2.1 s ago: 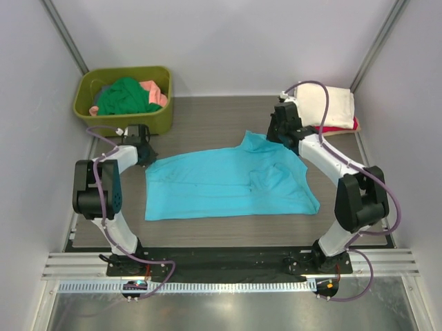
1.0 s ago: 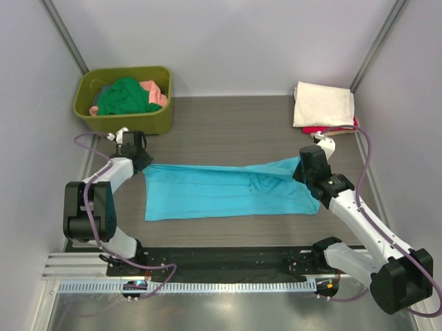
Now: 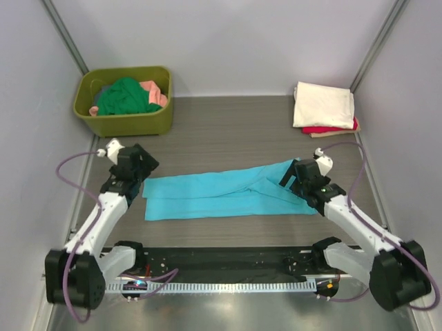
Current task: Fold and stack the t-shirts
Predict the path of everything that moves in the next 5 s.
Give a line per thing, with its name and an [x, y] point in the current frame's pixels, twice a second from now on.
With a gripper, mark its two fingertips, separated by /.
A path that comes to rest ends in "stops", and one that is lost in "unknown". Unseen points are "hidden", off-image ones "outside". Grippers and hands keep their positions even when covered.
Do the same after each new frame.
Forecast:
turquoise t-shirt: [231, 192] [227, 190] [228, 183] [232, 179] [232, 177] [232, 177] [232, 177] [232, 177] [232, 177] [232, 176] [231, 163]
robot's left gripper: [138, 174]/[153, 159] [169, 189]/[185, 181] [204, 217]/[219, 210] [225, 211]/[243, 207] [200, 208]/[220, 206] [192, 215]/[212, 215] [192, 226]/[210, 225] [194, 236]/[210, 235] [205, 238]/[215, 237] [210, 240]/[211, 240] [207, 202]/[207, 202]
robot's right gripper: [284, 180]/[305, 192] [267, 171]/[287, 181] [231, 122]/[249, 130] [223, 110]/[239, 115] [228, 103]/[246, 108] [254, 180]/[275, 183] [255, 231]/[269, 234] [249, 241]/[259, 243] [250, 242]/[257, 243] [256, 242]/[256, 242] [249, 204]/[249, 204]

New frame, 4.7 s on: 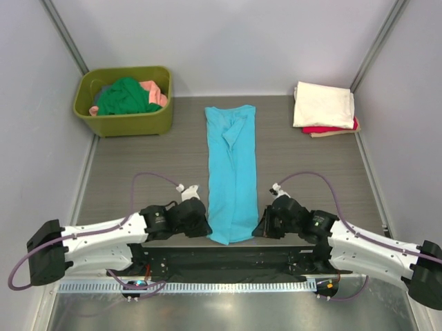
turquoise t-shirt: [231, 174] [231, 153] [232, 149] [232, 148] stops
robot's left gripper: [211, 230]/[211, 230] [202, 177]/[203, 177] [211, 152]/[211, 152] [210, 152]/[211, 152] [204, 128]/[217, 125] [183, 141]/[199, 137] [157, 164]/[175, 164] [159, 168]/[176, 167] [186, 173]/[200, 168] [198, 175]/[209, 171] [202, 182]/[212, 179]
robot's right gripper: [254, 234]/[254, 234] [254, 180]/[254, 180] [257, 157]/[257, 157] [252, 155]/[253, 155] [243, 127]/[256, 131] [223, 152]/[235, 152] [219, 155]/[231, 154] [233, 124]/[245, 124] [247, 172]/[257, 174] [246, 180]/[254, 182] [245, 180]/[253, 182]

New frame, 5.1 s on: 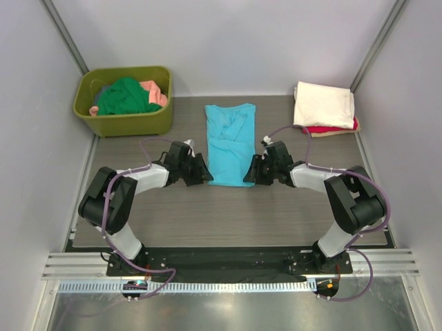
turquoise t-shirt: [231, 146] [231, 146] [231, 146] [229, 154] [224, 165] [221, 164] [220, 161] stops
robot's left gripper: [204, 182]/[213, 178] [210, 180]/[211, 180] [211, 180]/[211, 180] [208, 186]/[208, 186] [197, 184]/[197, 184] [194, 158]/[195, 158] [199, 140]/[199, 140] [190, 119]/[201, 114] [175, 143]/[188, 138] [161, 175]/[175, 172] [159, 174]/[173, 171]
robot's right gripper: [245, 180]/[252, 182] [245, 181]/[252, 182] [248, 183]/[253, 184] [253, 193]/[253, 193] [250, 184]/[250, 184] [247, 161]/[247, 161] [247, 144]/[247, 144] [241, 131]/[258, 135] [243, 152]/[260, 156] [237, 144]/[250, 148] [239, 148]/[242, 150]

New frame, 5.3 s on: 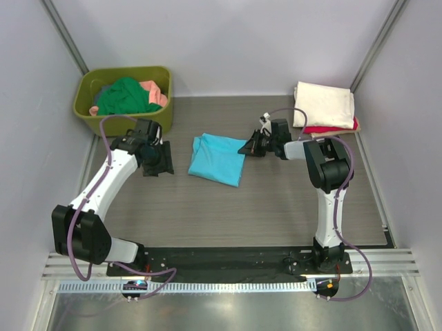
turquoise t-shirt: [218, 159] [240, 150] [269, 135] [302, 116] [313, 103] [316, 100] [320, 102] stops
robot's left gripper: [159, 175]/[173, 172] [159, 172]/[172, 170] [158, 172]/[172, 170] [159, 173]/[171, 170] [159, 173]/[171, 171] [159, 174]/[171, 171] [160, 174]/[171, 172] [159, 174]/[171, 172] [157, 172]/[172, 170] [146, 170]/[171, 165] [146, 169]/[171, 164]
robot's right gripper: [239, 153]/[239, 153] [252, 144]/[252, 144] [286, 118]/[287, 118] [314, 97]/[314, 97] [321, 85]/[321, 85] [328, 81]/[329, 80] [338, 79]/[342, 80] [336, 87]/[357, 93] [344, 71]/[364, 85] [252, 144]/[273, 146] [252, 177]/[271, 179]

